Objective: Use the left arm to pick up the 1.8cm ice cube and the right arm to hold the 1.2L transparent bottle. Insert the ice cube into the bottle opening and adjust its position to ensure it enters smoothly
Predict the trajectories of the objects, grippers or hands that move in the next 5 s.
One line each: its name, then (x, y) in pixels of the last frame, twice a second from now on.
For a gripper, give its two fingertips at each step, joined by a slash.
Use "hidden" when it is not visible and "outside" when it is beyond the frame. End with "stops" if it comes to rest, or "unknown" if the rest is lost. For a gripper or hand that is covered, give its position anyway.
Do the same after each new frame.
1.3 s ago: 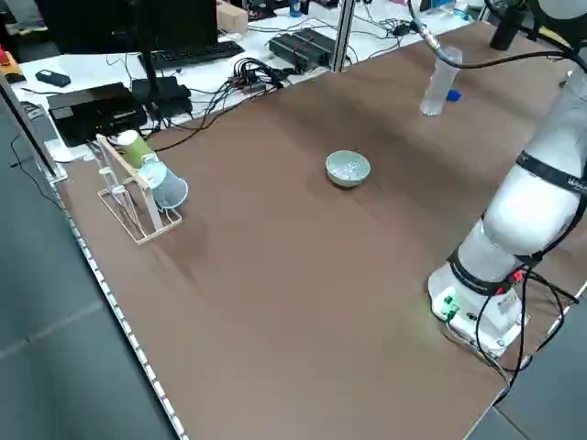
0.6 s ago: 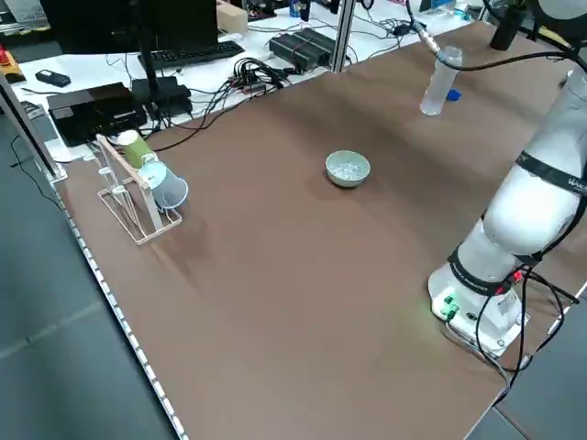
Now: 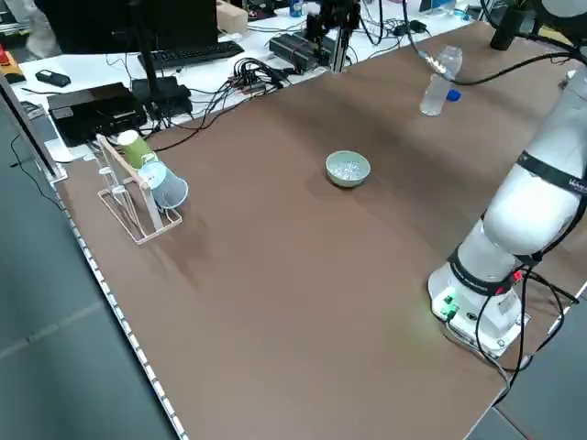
clear ice cube: (348, 168) (348, 168) (348, 168) (348, 168) (348, 168) (348, 168) (347, 166) (346, 160) (350, 147) (376, 110) (401, 73)
left gripper: (318, 56)/(346, 47) (325, 89)/(351, 80) (333, 123)/(357, 114) (339, 152)/(361, 143) (340, 165)/(358, 155) (340, 168)/(356, 159) (341, 169)/(354, 161) (341, 161)/(351, 156) (346, 147)/(353, 144) (372, 110)/(379, 107) (398, 73)/(405, 70)
right gripper: outside outside outside outside (466, 42)/(487, 52) (451, 58)/(471, 68) (438, 71)/(457, 82) (435, 74)/(454, 85) (432, 76)/(452, 88) stops

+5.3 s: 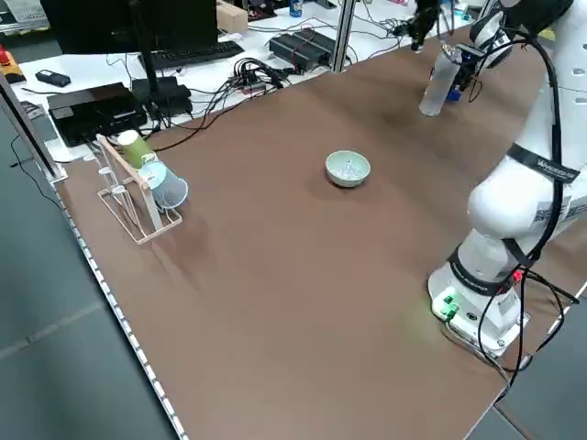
clear ice cube: (416, 50) (433, 45) (449, 41) (457, 38) (453, 40) (451, 41) (449, 42) (435, 87) (430, 106) stops
left gripper: (414, 50)/(420, 48) (430, 46)/(436, 43) (446, 41)/(453, 38) (454, 39)/(461, 35) (451, 41)/(457, 37) (448, 41)/(455, 38) (446, 42)/(452, 38) (434, 34)/(448, 27) (412, 28)/(431, 20) (382, 22)/(408, 14) (355, 18)/(383, 11)
right gripper: (434, 77)/(449, 87) (434, 77)/(449, 87) (434, 77)/(449, 87) (434, 77)/(449, 87) (434, 77)/(449, 87) (434, 77)/(449, 87) (434, 77)/(449, 87) (434, 76)/(449, 86) (434, 75)/(450, 85) (434, 75)/(451, 85) (438, 67)/(457, 77)

